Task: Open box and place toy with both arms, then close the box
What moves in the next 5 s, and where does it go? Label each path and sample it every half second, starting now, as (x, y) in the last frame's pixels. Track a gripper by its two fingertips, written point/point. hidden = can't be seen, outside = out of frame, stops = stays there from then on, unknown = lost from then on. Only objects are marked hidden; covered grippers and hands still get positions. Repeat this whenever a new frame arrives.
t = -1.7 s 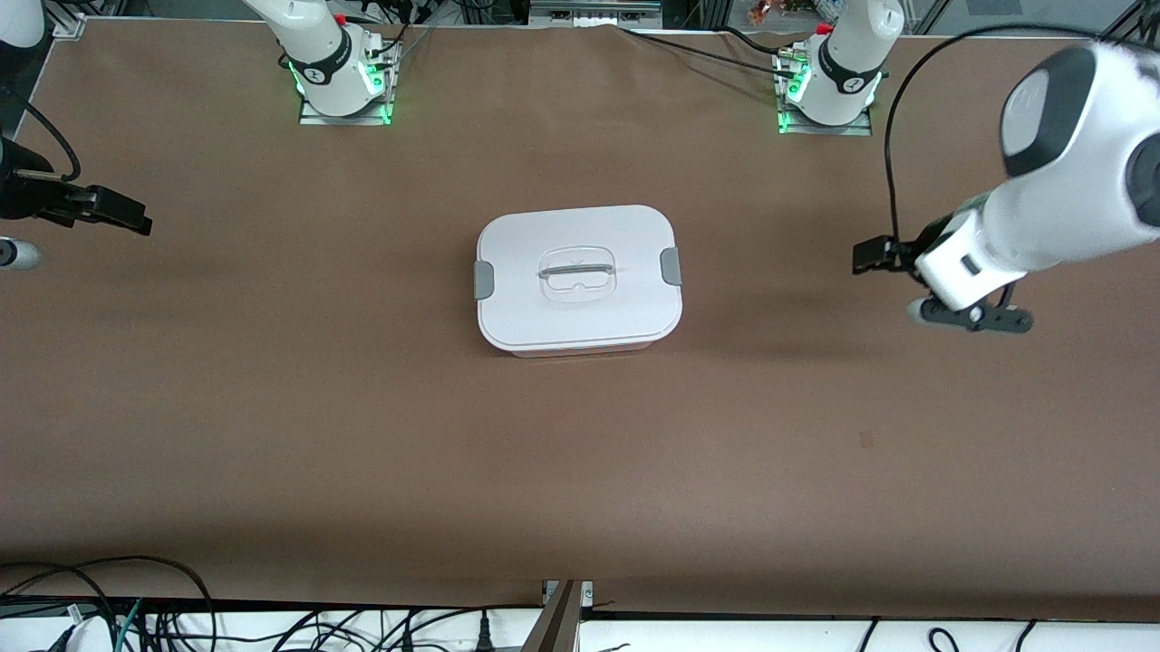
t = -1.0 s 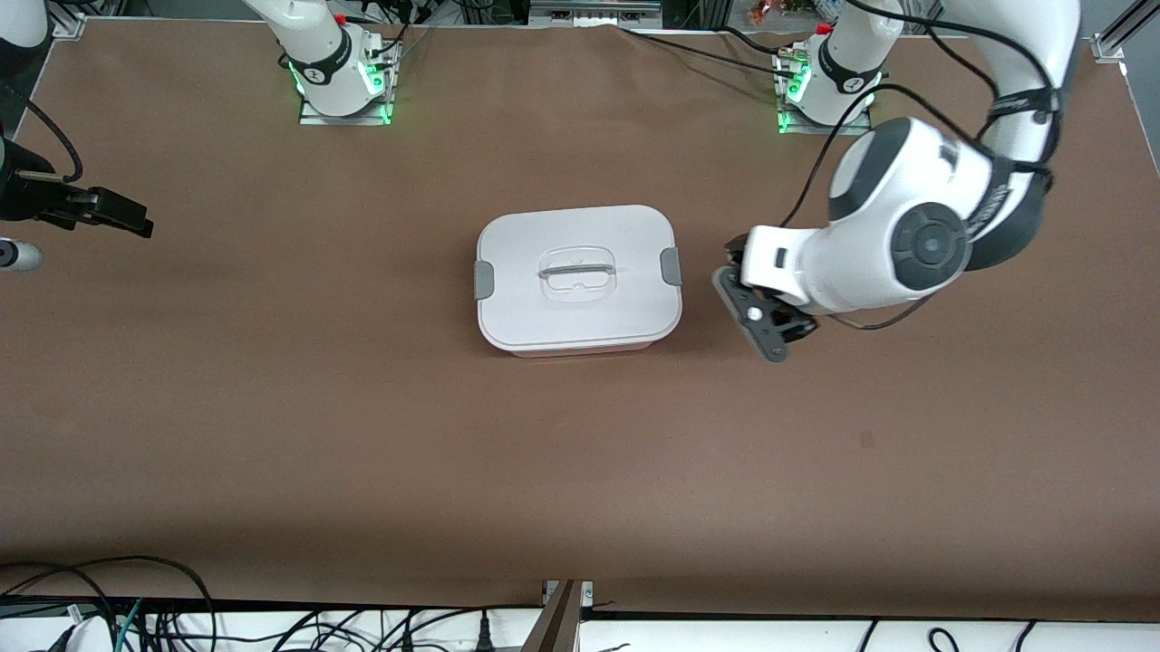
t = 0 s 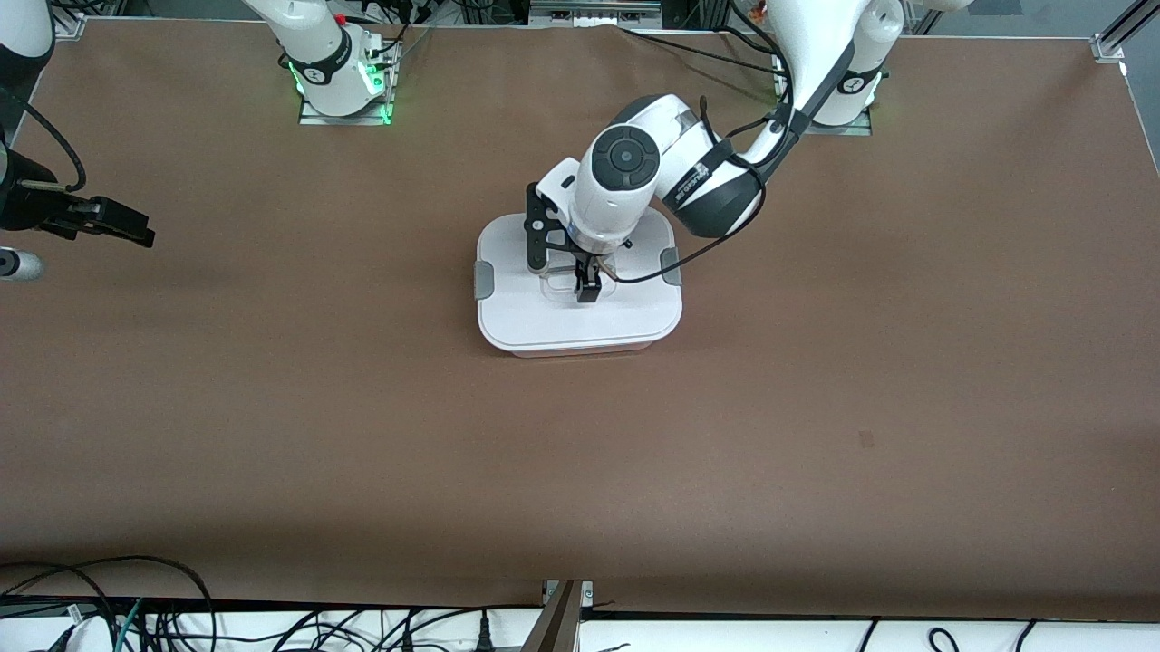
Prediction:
white box lid with grey latches: (578, 277) (584, 269) (621, 272) (771, 319) (907, 363) (900, 379) (877, 388) (858, 399) stops
robot's left gripper: (578, 239)/(581, 290) (573, 256)/(574, 277) (611, 241)/(611, 245) (757, 289)/(758, 293) (929, 361)/(932, 364) (911, 378)/(913, 382) (886, 384)/(886, 388) (882, 378)/(880, 401) (902, 362)/(900, 416) (906, 355)/(904, 410) (919, 350)/(918, 407)
robot's right gripper: (78, 233)/(148, 240) (94, 242)/(162, 248) (102, 247)/(169, 253) (146, 255)/(213, 256) (318, 266)/(382, 270) (462, 242)/(522, 248) (548, 244)/(602, 248) (568, 251)/(619, 255) (573, 259)/(621, 262) (593, 265)/(605, 266) (586, 272)/(586, 272)

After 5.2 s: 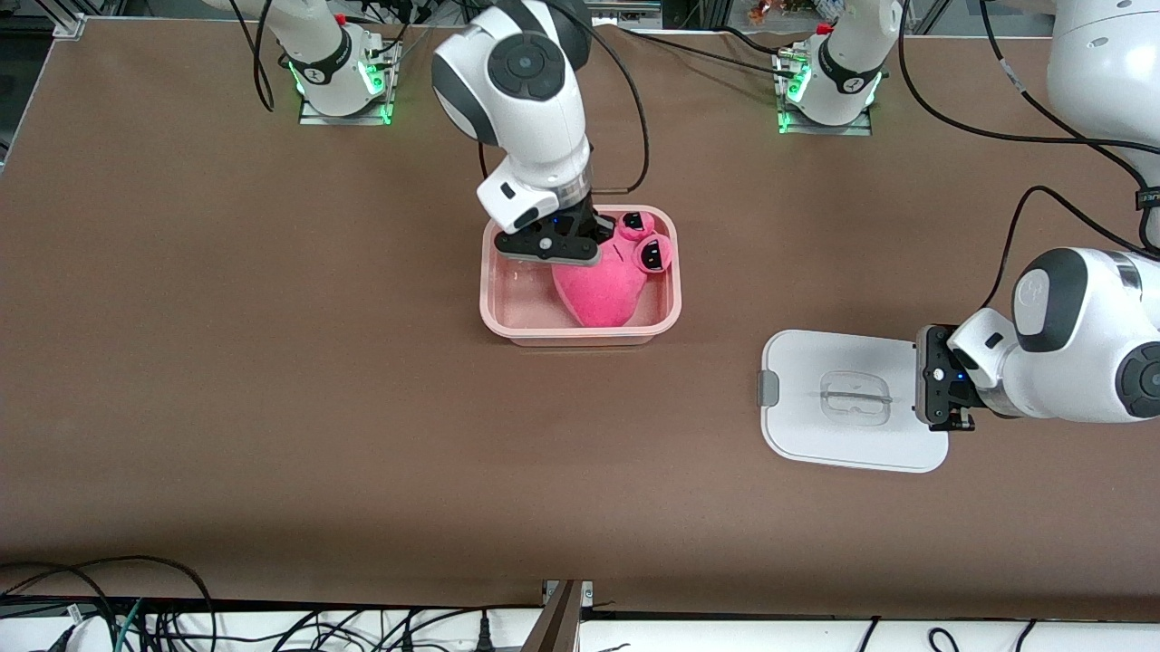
pink plush toy: (607, 272) (607, 272) (607, 272) (607, 272) (607, 272) (607, 274) (602, 277) (473, 272) (262, 288) (238, 303) (296, 287)
robot's left gripper: (919, 350)/(918, 407) (918, 350)/(918, 406) (918, 349)/(917, 405) (918, 349)/(917, 405) (918, 349)/(917, 405) (920, 354)/(919, 410) (900, 366)/(898, 419) (908, 360)/(907, 415) (897, 346)/(898, 403) (884, 356)/(883, 411) (884, 356)/(883, 411)
robot's right gripper: (574, 255)/(575, 256) (590, 250)/(620, 252) (610, 246)/(662, 250) (624, 240)/(674, 250) (627, 243)/(671, 252) (645, 252)/(653, 254) (627, 262)/(633, 263) (508, 220)/(513, 221) (254, 253)/(259, 254) (215, 281)/(238, 282) (174, 275)/(239, 275)

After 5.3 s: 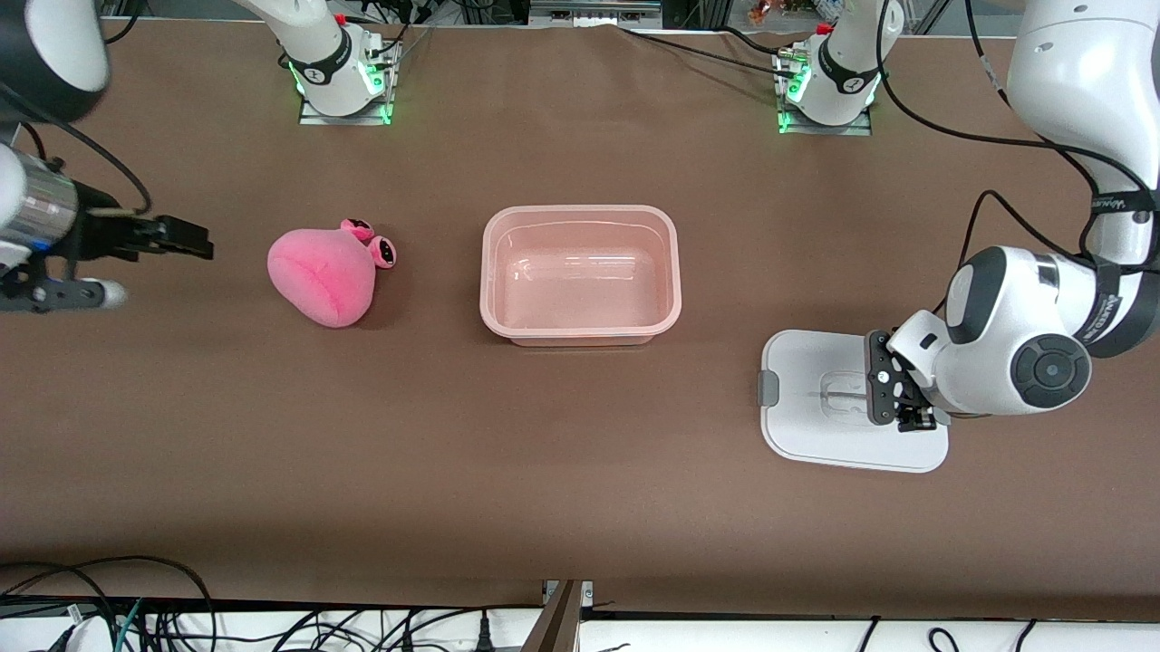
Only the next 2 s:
robot's left gripper: (889, 353)/(892, 409) (897, 322)/(931, 377) (919, 301)/(991, 333) (969, 262)/(1048, 272) (963, 242)/(1039, 246)
robot's right gripper: (141, 254)/(210, 253) (107, 209)/(177, 207) stops

